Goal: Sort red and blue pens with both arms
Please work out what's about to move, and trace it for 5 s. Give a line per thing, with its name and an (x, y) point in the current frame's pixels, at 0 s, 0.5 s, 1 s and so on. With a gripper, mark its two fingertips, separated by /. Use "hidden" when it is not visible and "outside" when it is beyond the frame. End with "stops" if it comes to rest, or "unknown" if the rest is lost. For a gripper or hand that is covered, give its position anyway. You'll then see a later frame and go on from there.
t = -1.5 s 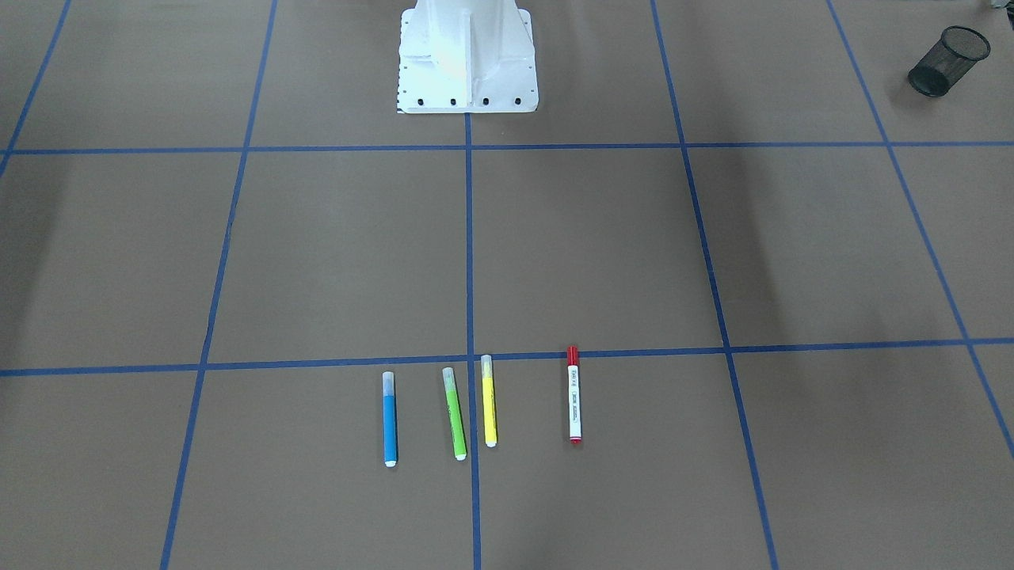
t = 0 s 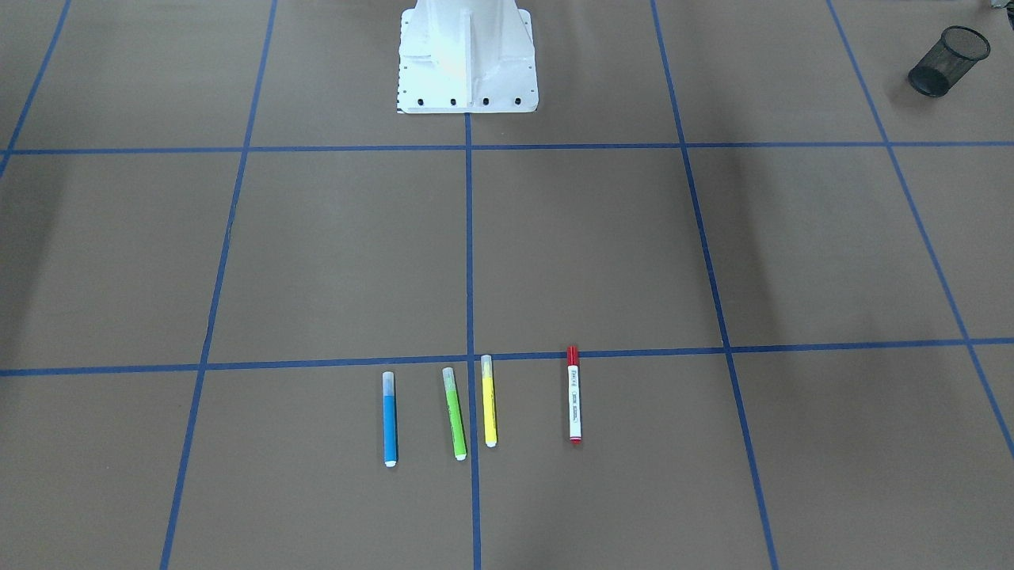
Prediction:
robot's left gripper: outside outside outside outside/(1003, 226) (981, 281)/(914, 263) (880, 326)/(813, 306) (775, 360)/(709, 338) (704, 366)/(642, 343) (634, 376)/(577, 362) (620, 385)/(564, 372) (607, 382)/(553, 370)
robot's right gripper: outside outside outside outside outside outside outside (76, 339)/outside (129, 336)/(55, 362) (146, 335)/(73, 358) (158, 335)/(87, 355)

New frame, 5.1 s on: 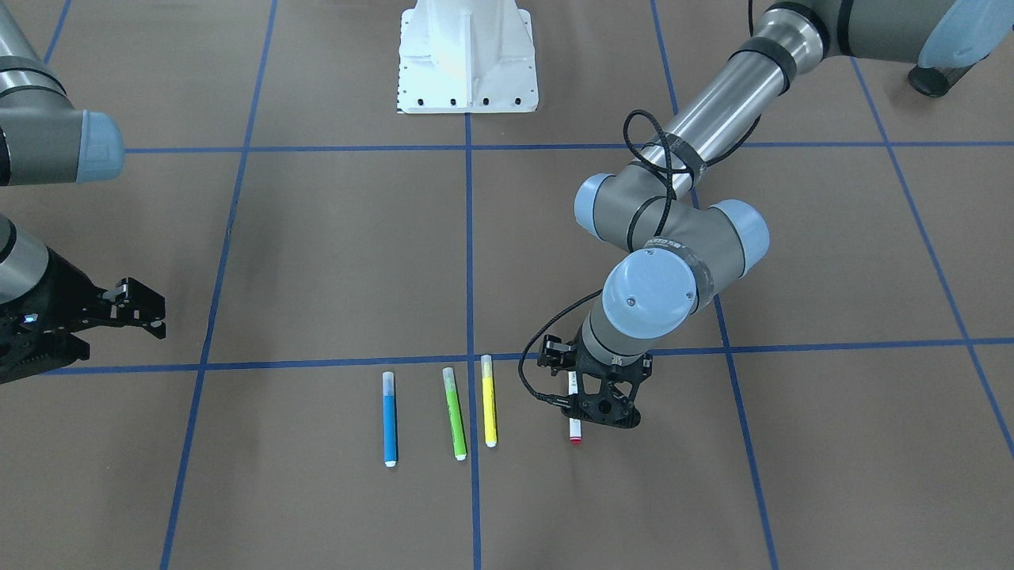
red and white marker: (574, 396) (574, 396) (574, 396) (578, 396) (585, 396) (644, 369) (735, 332) (825, 313) (915, 294) (986, 276) (993, 262)
robot's left gripper: (605, 381)/(552, 370) (591, 378)/(547, 371) (581, 373)/(544, 369) (580, 375)/(550, 371) (570, 375)/(559, 375) (625, 330)/(614, 332) (727, 312)/(717, 317) (843, 290)/(834, 296) (944, 276)/(936, 283) (960, 261)/(952, 267) (964, 249)/(956, 254)
robot's right gripper: (161, 334)/(90, 355) (177, 333)/(108, 351) (188, 336)/(119, 352) (193, 337)/(124, 353) (202, 348)/(133, 363) (249, 379)/(179, 393) (308, 384)/(240, 398) (365, 394)/(299, 404) (399, 405)/(337, 413) (411, 403)/(356, 408) (411, 400)/(362, 404)

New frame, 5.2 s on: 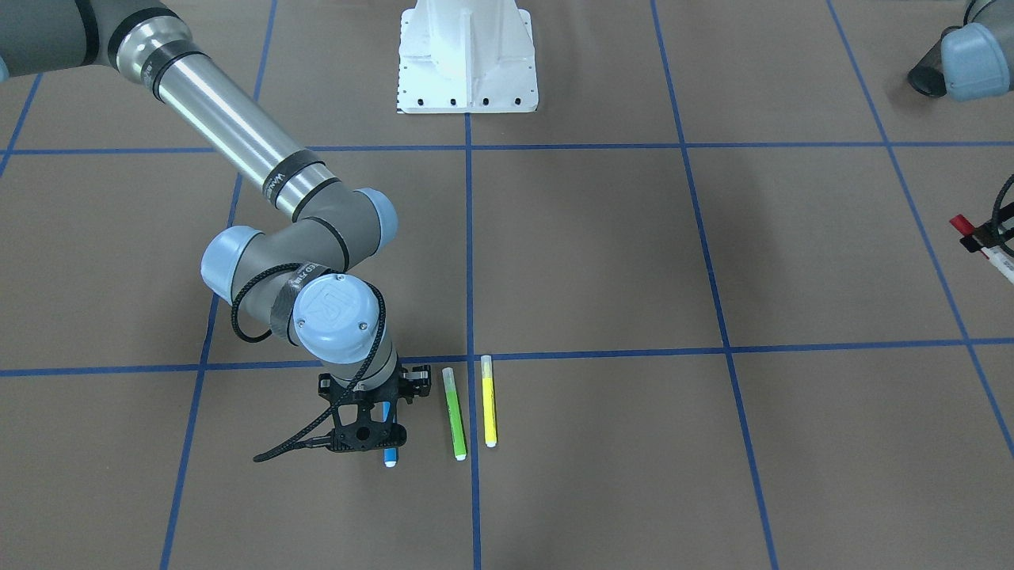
red and white marker: (997, 256) (1001, 237) (1006, 218) (1008, 199) (1009, 179) (1009, 161) hidden hidden hidden (1008, 16) (996, 14)
blue pen: (390, 420) (390, 420) (390, 420) (388, 423) (385, 430) (379, 438) (332, 446) (279, 437) (207, 420) (131, 403) (96, 368)
robot's left gripper: (970, 241)/(961, 246) (985, 216)/(976, 221) (988, 203)/(980, 208) (987, 193)/(978, 198) (985, 174)/(977, 178) (993, 151)/(984, 155) outside outside/(1011, 81) (1002, 29)/(995, 33) outside/(983, 2) outside
robot's right gripper: (410, 399)/(365, 403) (408, 397)/(370, 400) (406, 396)/(370, 399) (395, 397)/(381, 398) (393, 401)/(382, 403) (388, 411)/(376, 413) (340, 419)/(327, 421) (285, 408)/(272, 410) (247, 377)/(233, 379) (137, 368)/(121, 372) (70, 317)/(53, 322)

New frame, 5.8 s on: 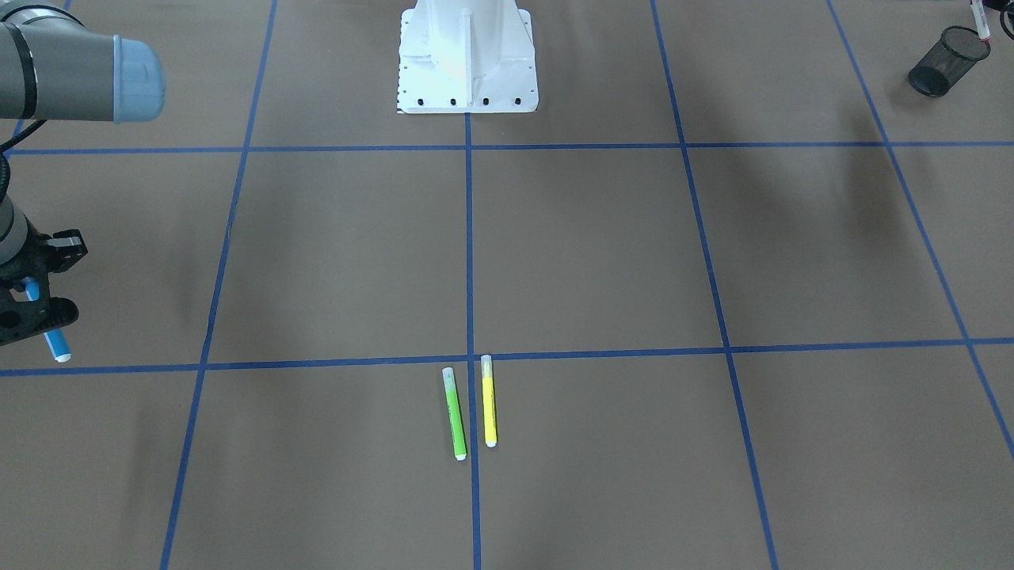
red and white marker: (978, 11) (969, 12) (961, 14) (955, 35) (949, 52) stops
blue pen: (44, 315) (44, 311) (42, 307) (27, 302) (14, 298) hidden hidden hidden hidden hidden hidden
robot's left gripper: outside outside outside/(937, 4) outside/(940, 19) (982, 10)/(957, 40) outside/(990, 72) outside outside outside stops
robot's right gripper: (40, 276)/(23, 281) (41, 272)/(24, 276) (41, 270)/(25, 275) (36, 271)/(19, 275) (5, 253)/outside outside outside outside outside outside outside

